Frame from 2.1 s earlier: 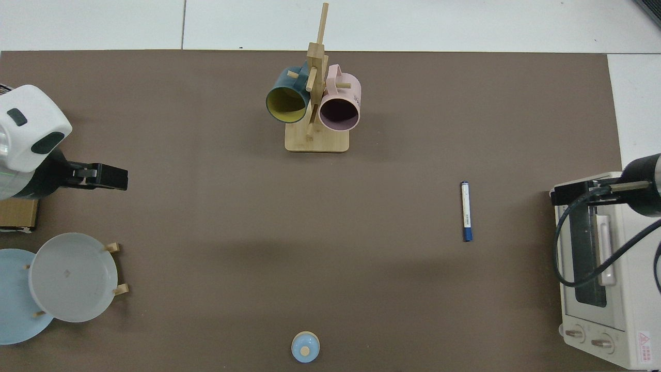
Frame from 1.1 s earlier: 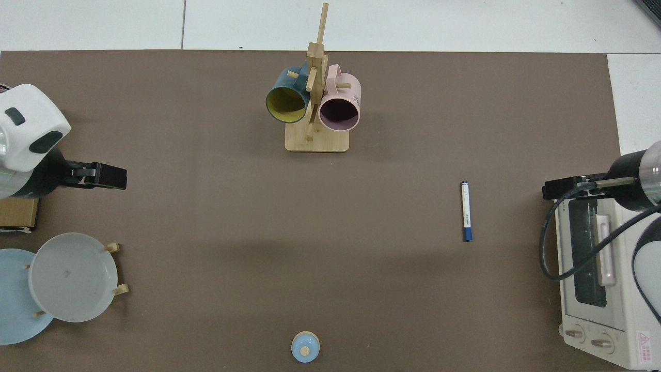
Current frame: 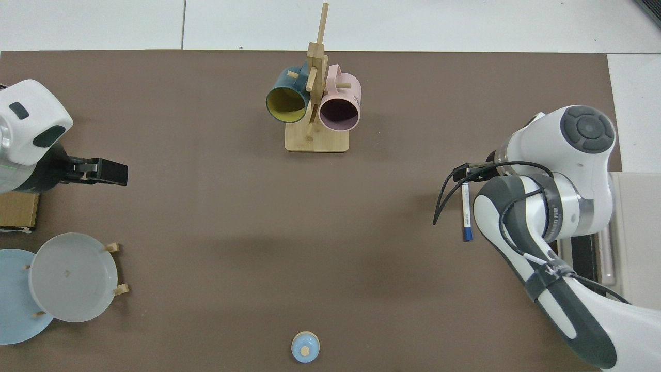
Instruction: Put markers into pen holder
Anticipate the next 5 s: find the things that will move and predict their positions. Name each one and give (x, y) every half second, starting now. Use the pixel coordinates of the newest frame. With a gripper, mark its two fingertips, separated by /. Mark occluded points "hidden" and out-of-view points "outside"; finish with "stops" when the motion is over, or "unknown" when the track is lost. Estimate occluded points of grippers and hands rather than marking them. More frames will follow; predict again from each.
white marker with blue cap: (466, 212) (466, 212) hidden hidden (421, 231) (377, 243) (322, 229) (300, 214) (290, 215) stops
robot's left gripper: (121, 179)/(66, 177) (122, 182)/(68, 178) (118, 190)/(69, 170) (111, 197)/(73, 161) (106, 195)/(80, 150) (146, 203)/(135, 153) (205, 223)/(194, 173) (226, 251)/(206, 198) (263, 251)/(246, 197) (285, 256)/(266, 203) (274, 228)/(270, 216)
robot's right gripper: (499, 178)/(461, 179) (491, 196)/(455, 193) (481, 196)/(454, 194) (468, 193)/(461, 193) (441, 208)/(435, 205) (399, 236)/(393, 229) (335, 228)/(331, 219) (317, 215)/(315, 206) (312, 217)/(310, 208) (312, 216)/(310, 207) (312, 222)/(310, 213)

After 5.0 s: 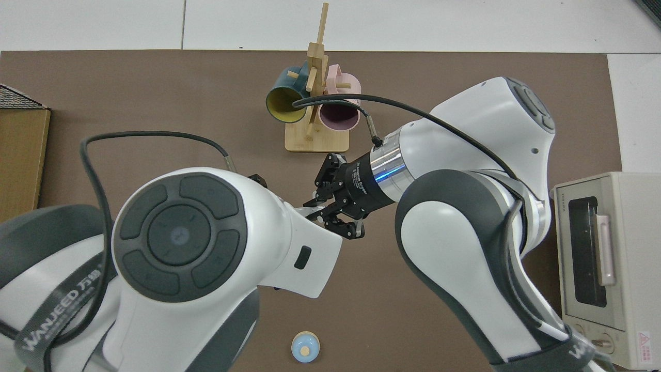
white marker with blue cap: (289, 215) (289, 219) (278, 219) (145, 200) (77, 201) (15, 190) hidden hidden hidden hidden hidden
robot's left gripper: (274, 228)/(270, 216) (272, 232)/(268, 221) (232, 228)/(227, 219) (138, 210)/(132, 203) (35, 216)/(26, 211) outside outside outside outside outside outside
robot's right gripper: (312, 222)/(310, 213) (311, 223)/(308, 213) (355, 240)/(331, 193) (485, 202)/(436, 182) (560, 168)/(507, 173) (586, 164)/(533, 166) (609, 170)/(556, 170) (619, 180)/(566, 178) (615, 188)/(562, 186) stops

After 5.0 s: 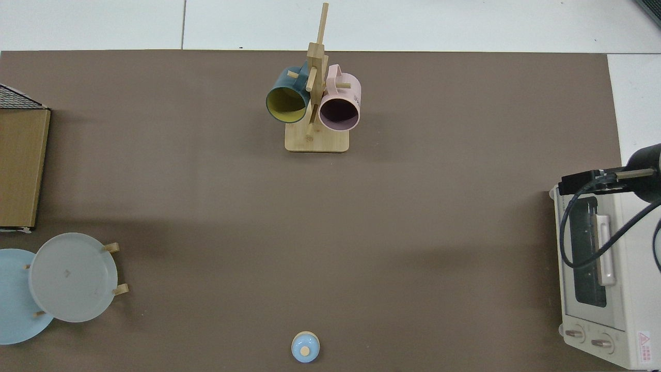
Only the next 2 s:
robot's left gripper: outside outside (73, 184)/(46, 149) (125, 173)/(81, 154) (81, 177)/(24, 174)

